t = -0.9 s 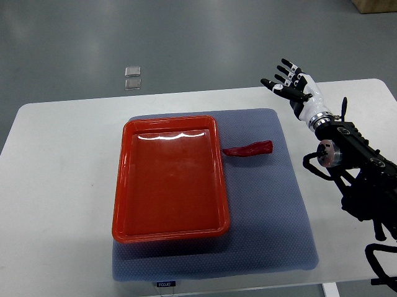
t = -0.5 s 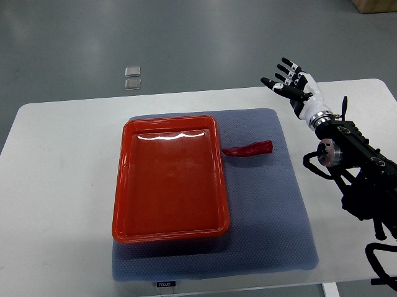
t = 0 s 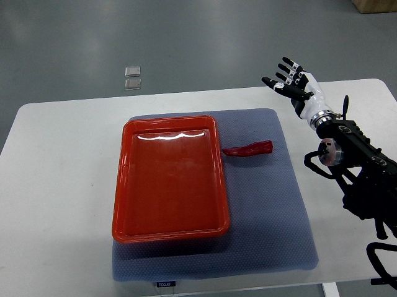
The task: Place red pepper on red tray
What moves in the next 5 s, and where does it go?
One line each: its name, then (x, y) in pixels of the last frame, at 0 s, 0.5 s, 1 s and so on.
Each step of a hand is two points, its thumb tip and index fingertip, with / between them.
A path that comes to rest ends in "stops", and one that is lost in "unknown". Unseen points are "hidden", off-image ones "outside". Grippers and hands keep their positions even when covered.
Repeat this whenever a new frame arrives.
red pepper: (249, 149) (249, 149) (249, 149) (249, 149) (249, 149) (249, 149) (248, 147) (246, 136) (244, 124) (186, 138) (173, 159)
white and black robot hand: (263, 79)/(283, 58) (265, 76)/(286, 52) (267, 79)/(284, 53) (264, 112)/(265, 83) (261, 144)/(246, 112) (261, 162)/(238, 132) (264, 156)/(245, 136) (260, 143)/(244, 127) (256, 129)/(243, 118) (200, 138)/(184, 125) (192, 146)/(171, 125)

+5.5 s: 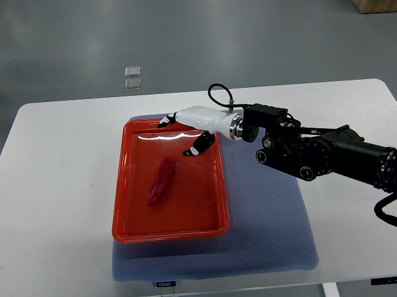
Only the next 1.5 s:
white and black robot hand: (184, 153)/(158, 126) (218, 126)/(207, 102) (253, 99)/(257, 77) (273, 83)/(286, 62)

